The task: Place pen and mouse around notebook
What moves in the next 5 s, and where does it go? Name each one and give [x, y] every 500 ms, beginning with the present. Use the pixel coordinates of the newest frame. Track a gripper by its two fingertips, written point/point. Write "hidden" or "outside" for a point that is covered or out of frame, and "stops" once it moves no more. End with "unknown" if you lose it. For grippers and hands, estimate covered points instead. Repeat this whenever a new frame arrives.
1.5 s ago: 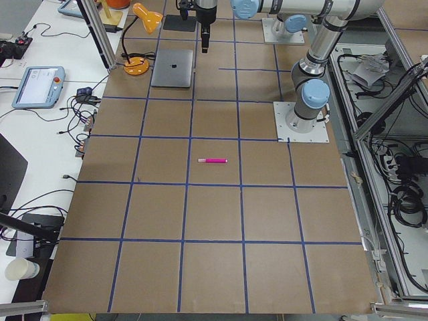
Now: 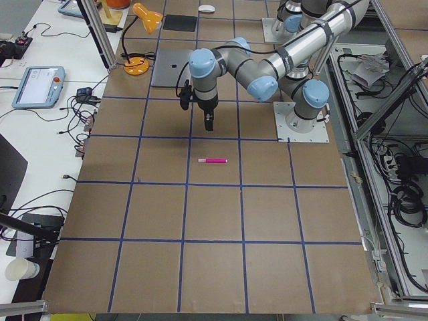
pink pen: [213, 160] [213, 160] [213, 160] [213, 160] [213, 162] [210, 149] [207, 132] [203, 114] [203, 90] [206, 72] [208, 66]
white computer mouse: [207, 9] [207, 9] [207, 9] [207, 9] [207, 9] hidden hidden hidden [185, 10] [183, 18] [183, 21]
right gripper: [209, 130]/[209, 125] [208, 159]/[209, 153] [211, 168]/[211, 161] [212, 170]/[212, 162] [213, 168]/[213, 164] [211, 153]/[210, 150] [209, 135]/[208, 132] [206, 116]/[205, 113] [206, 91]/[204, 89] [208, 73]/[205, 72] [210, 67]/[206, 67]
left gripper: outside outside outside [202, 9]/[202, 4] [203, 11]/[203, 6] [201, 9]/[200, 5] [196, 6]/[196, 3] [192, 3]/[191, 0] [184, 13]/[184, 9] [182, 21]/[182, 16] [183, 20]/[183, 16]

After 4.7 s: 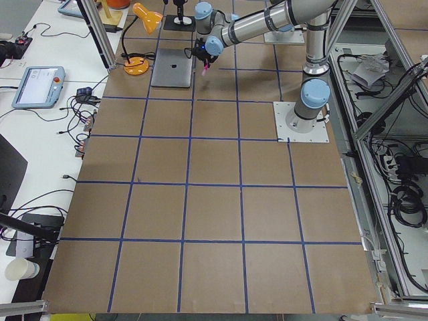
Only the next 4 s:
right gripper: [209, 67]/[206, 66] [210, 68]/[207, 67] [212, 69]/[207, 68] [213, 69]/[208, 68] [215, 64]/[209, 64] [216, 58]/[211, 60] [212, 55]/[209, 56] [206, 54]/[205, 51] [207, 55]/[207, 51]
left gripper: [181, 23]/[181, 19] [184, 18]/[184, 14] [187, 13]/[187, 9] [190, 9]/[189, 5] outside outside outside outside outside

